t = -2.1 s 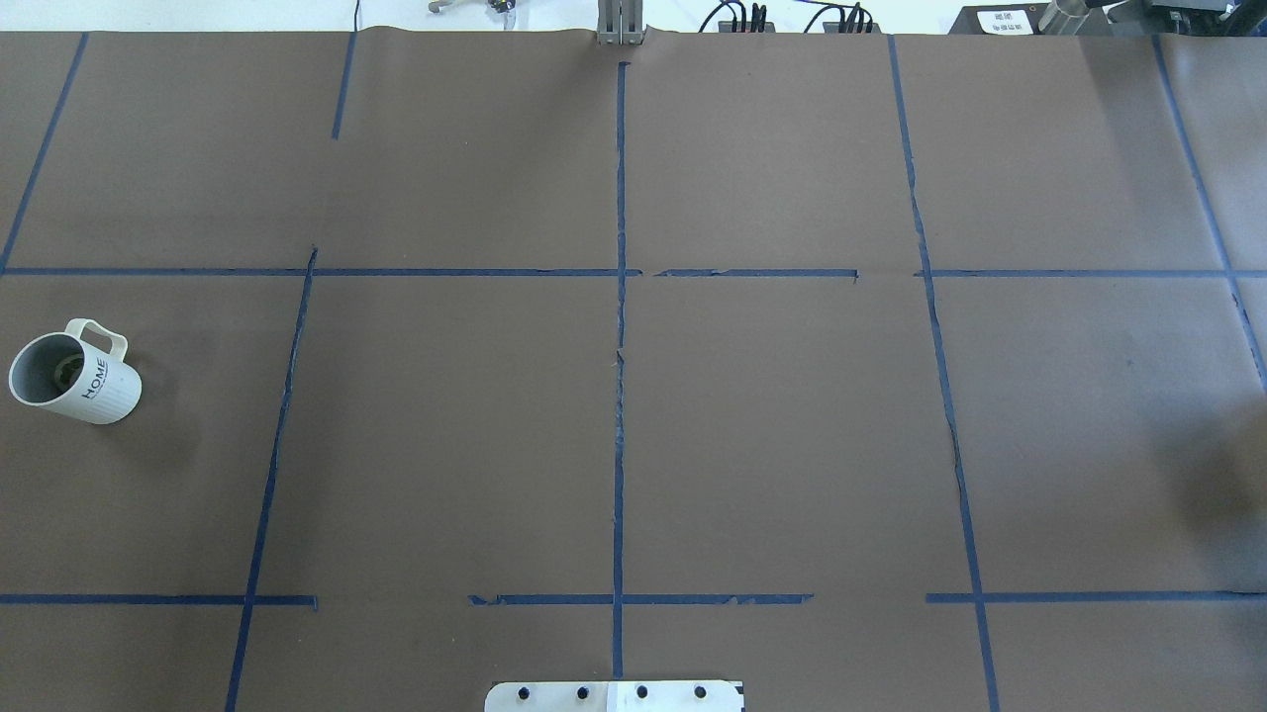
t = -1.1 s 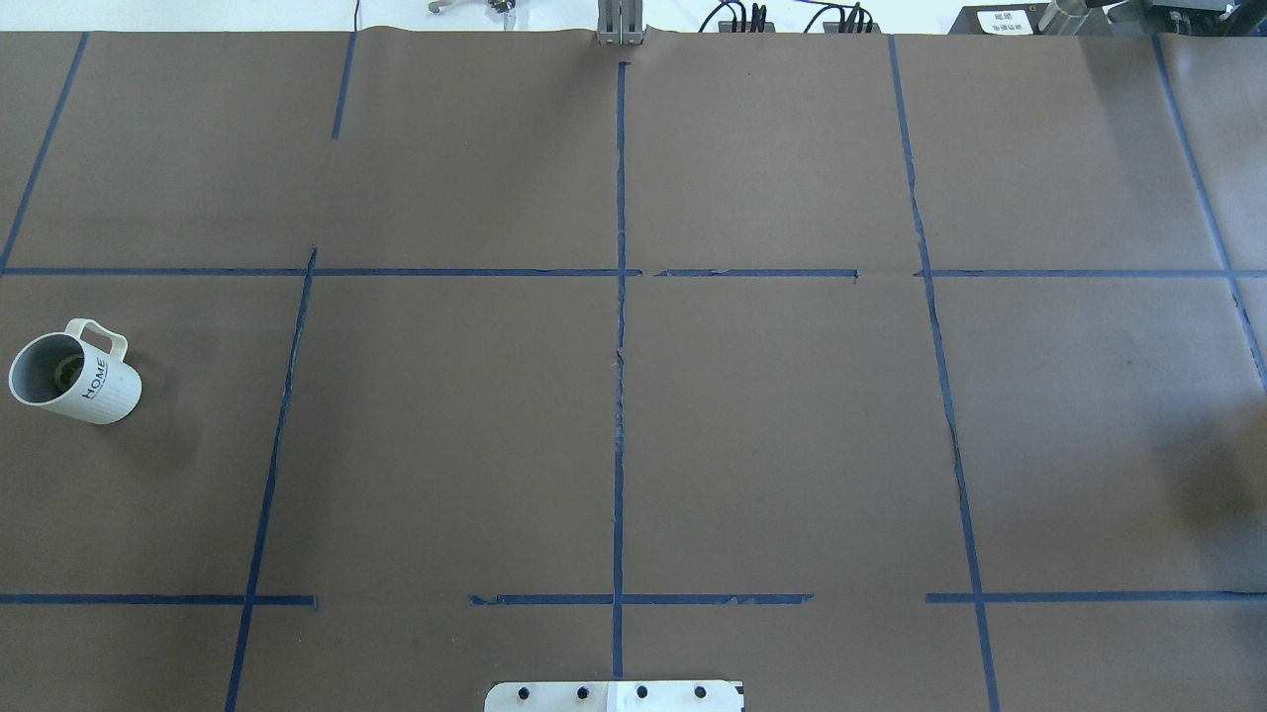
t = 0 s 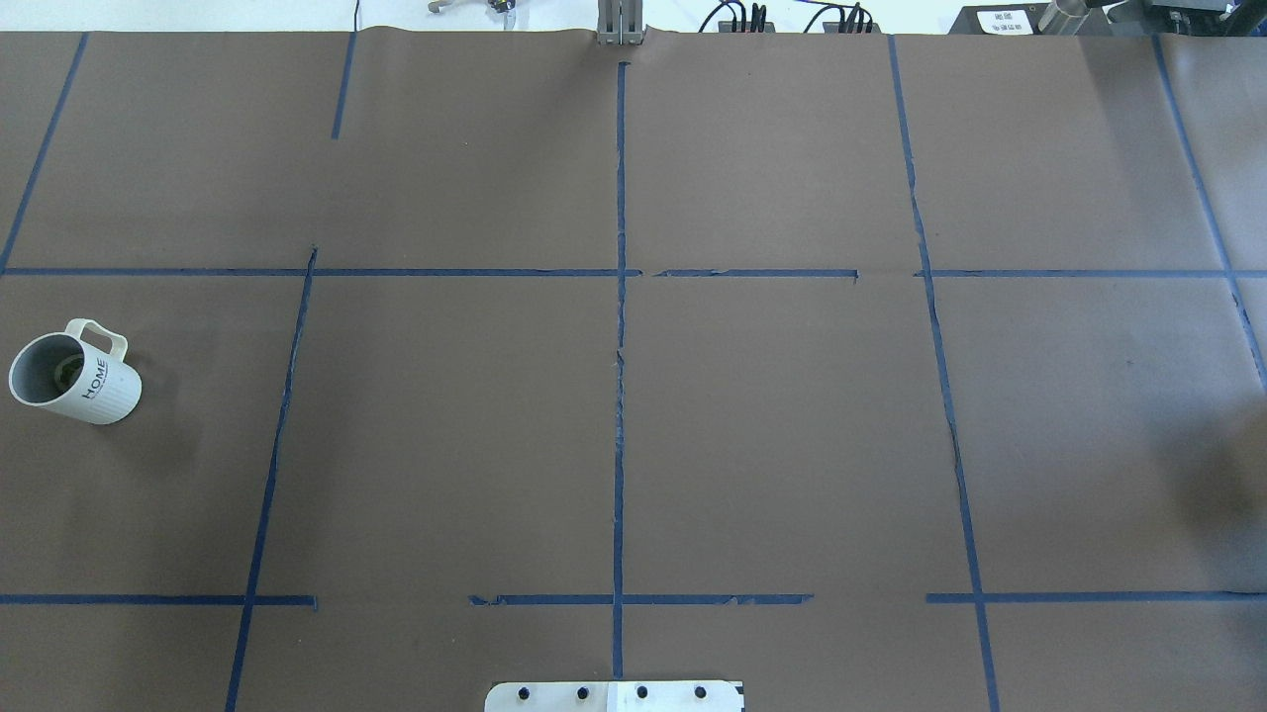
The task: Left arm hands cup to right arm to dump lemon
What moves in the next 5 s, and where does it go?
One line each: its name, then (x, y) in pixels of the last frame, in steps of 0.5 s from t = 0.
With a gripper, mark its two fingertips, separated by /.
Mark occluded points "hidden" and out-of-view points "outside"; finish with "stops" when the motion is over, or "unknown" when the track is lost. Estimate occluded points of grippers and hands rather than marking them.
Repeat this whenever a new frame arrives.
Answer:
white mug: (77, 376) (77, 376) (77, 376) (93, 365) (154, 331) (283, 274) (438, 242) (529, 235) (590, 213) (624, 234) (650, 275)
robot's left gripper: outside outside outside/(40, 372) (27, 379)/(58, 382) (97, 331)/(101, 330) (240, 282)/(243, 281) (402, 256)/(406, 254) (487, 245)/(491, 244) (551, 213)/(555, 212) (582, 238)/(586, 237) (609, 290)/(613, 288)
robot's right gripper: outside outside outside outside (1166, 351)/(1227, 325) (971, 329)/(1030, 300) (830, 344)/(893, 311) (740, 343)/(809, 305) (646, 372)/(724, 332) (626, 370)/(708, 332) (635, 351)/(718, 315)

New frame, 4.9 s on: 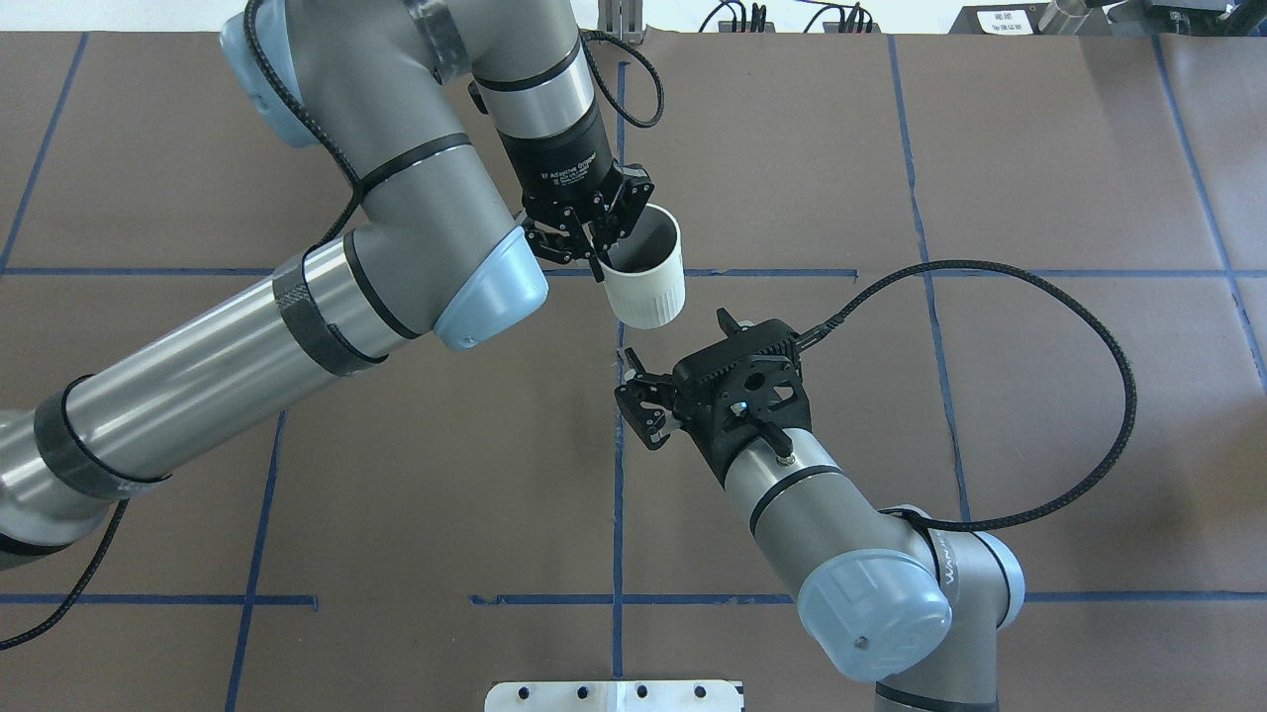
white mug: (643, 265) (666, 301) (675, 320) (681, 330) (683, 332) (728, 323) (835, 303) (981, 278) (1138, 289) hidden hidden
robot's left gripper: (602, 274)/(606, 272) (625, 315)/(630, 313) (635, 336)/(639, 334) (640, 348)/(644, 347) (638, 359)/(656, 352) (584, 341)/(671, 305) (543, 309)/(634, 267) (520, 316)/(609, 276) (514, 318)/(601, 279) stops
robot's right gripper: (634, 355)/(717, 318) (636, 349)/(720, 312) (637, 350)/(720, 314) (638, 351)/(721, 315) (645, 350)/(718, 317) (654, 349)/(726, 316) (767, 333)/(841, 302) (925, 270)/(1004, 258) (1088, 290)/(1155, 286) (1242, 338)/outside outside

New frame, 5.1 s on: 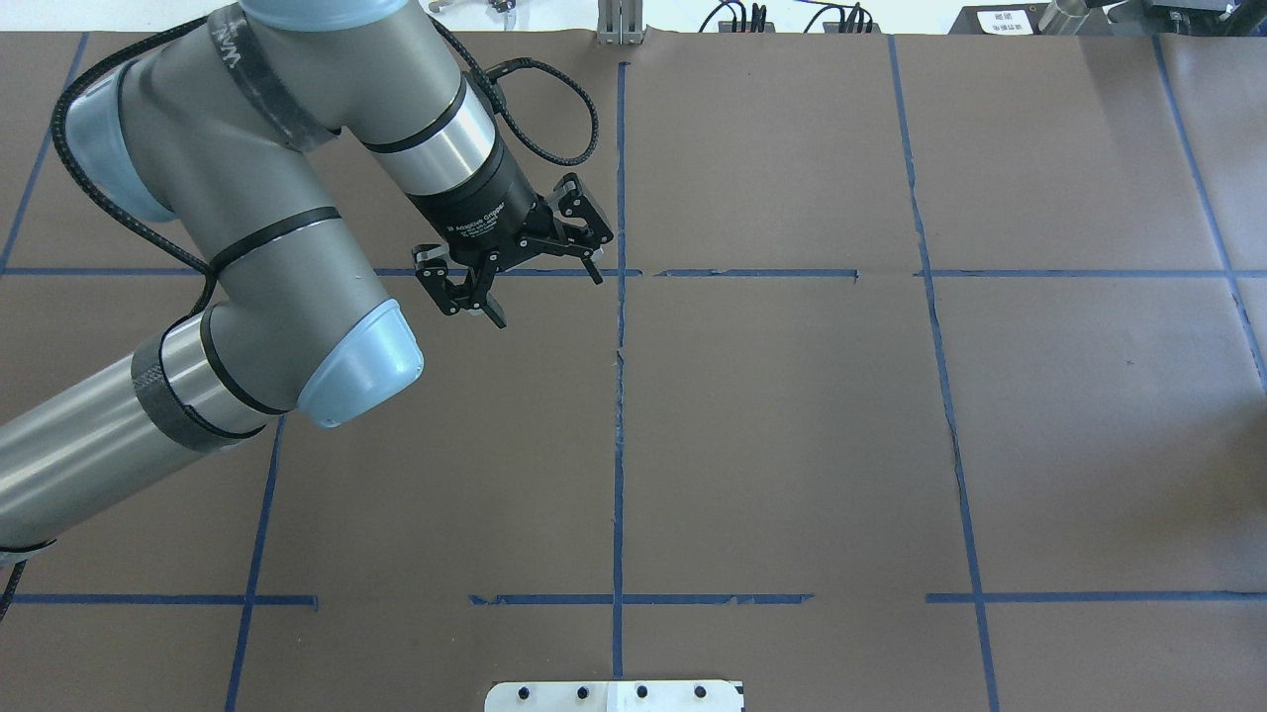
white mug: hidden hidden hidden hidden hidden hidden hidden hidden hidden (1187, 163) (1033, 179)
robot's left gripper: (507, 319)/(594, 279) (503, 317)/(589, 277) (502, 316)/(588, 277) (503, 316)/(590, 277) (505, 316)/(592, 275) (506, 307)/(593, 265) (505, 308)/(593, 265) (505, 309)/(593, 266) (504, 309)/(591, 266) (506, 303)/(594, 260) (520, 279)/(609, 236)
robot's right gripper: outside outside outside outside outside outside outside outside outside (1221, 103)/(1190, 170) (1015, 149)/(1052, 180)

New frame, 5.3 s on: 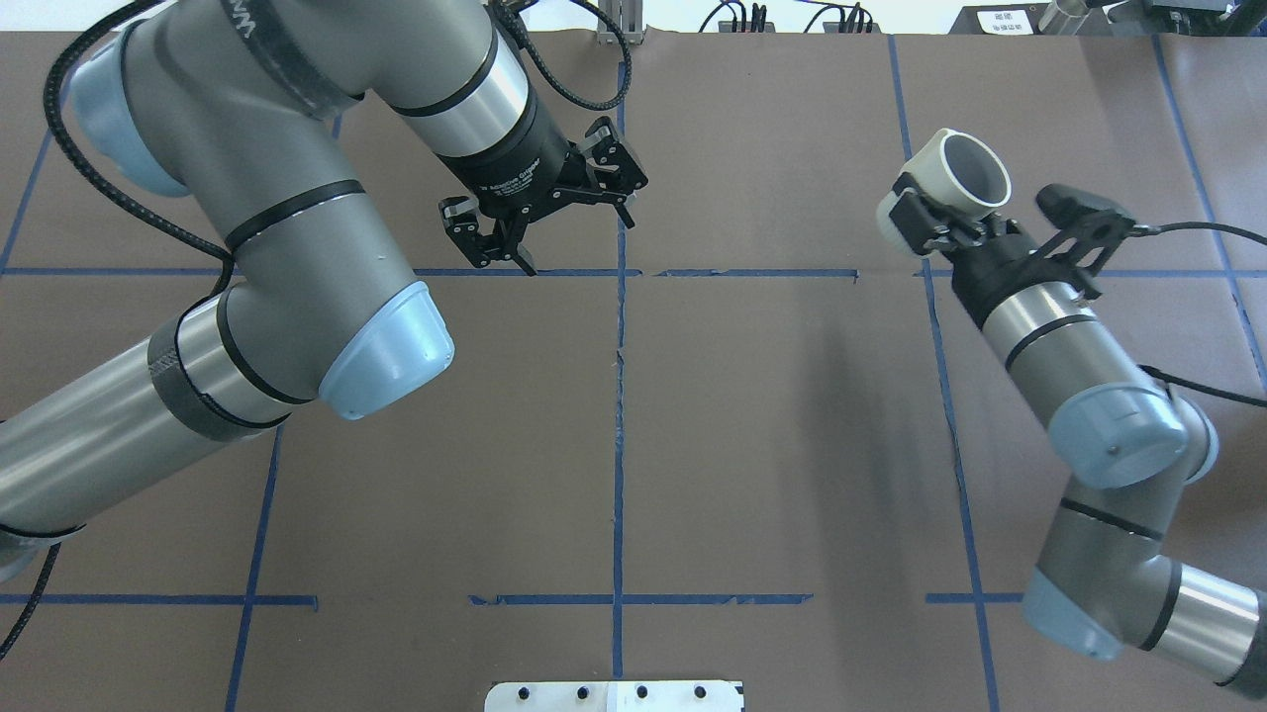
white mug: (944, 188) (846, 229) (748, 271) (732, 279) (731, 281) (730, 281) (729, 279) (730, 279) (695, 280) (571, 284) (447, 288)
robot's left gripper: (540, 263)/(628, 220) (601, 224)/(691, 180) (634, 221)/(720, 180) (657, 270)/(734, 238) (679, 285)/(723, 268) (674, 288)/(717, 271) (691, 283)/(698, 280) (692, 281)/(697, 279) (694, 273)/(698, 271) (641, 218)/(646, 215) (455, 247)/(460, 246)
robot's right gripper: (895, 181)/(954, 196) (746, 234)/(818, 234) (709, 278)/(782, 265) (694, 284)/(768, 269) (692, 283)/(767, 269) (691, 282)/(766, 267) (688, 281)/(764, 266) (682, 294)/(765, 276) (683, 309)/(764, 290) (688, 314)/(768, 296) (701, 313)/(780, 295)

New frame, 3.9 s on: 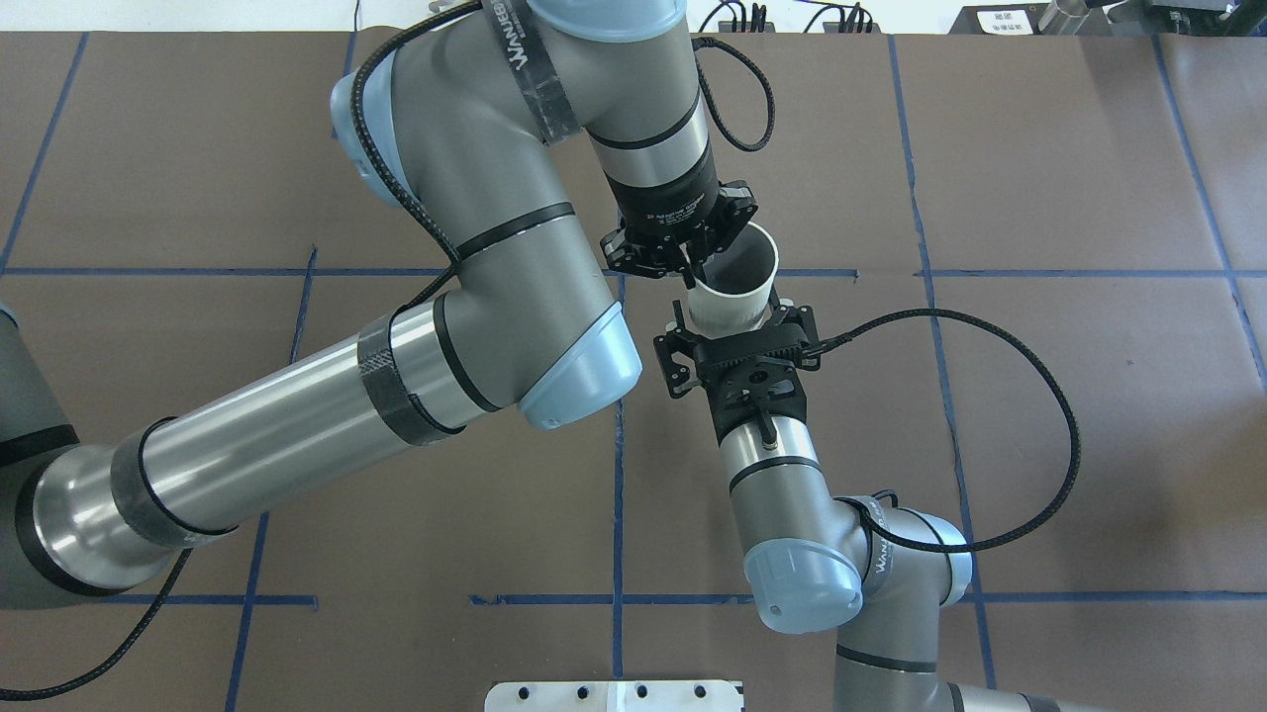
white mug: (731, 279) (606, 283) (482, 287) (352, 292) (186, 297) (106, 317) (87, 351) (88, 376) stops
robot's left gripper: (693, 279)/(698, 277) (672, 228)/(677, 226) (517, 233)/(522, 231) (293, 298)/(298, 298) (112, 291)/(116, 292) (49, 307)/(52, 307) (19, 355)/(22, 354) (41, 377)/(44, 376) (28, 374)/(61, 371) outside/(26, 314) outside
robot's right gripper: (682, 305)/(765, 287) (686, 314)/(766, 296) (697, 315)/(777, 297) (729, 307)/(808, 289) (804, 284)/(881, 264) (902, 256)/(978, 240) (965, 235)/(1045, 221) (1036, 213)/(1118, 203) (1073, 213)/(1156, 201) (1175, 225)/(1260, 213) outside

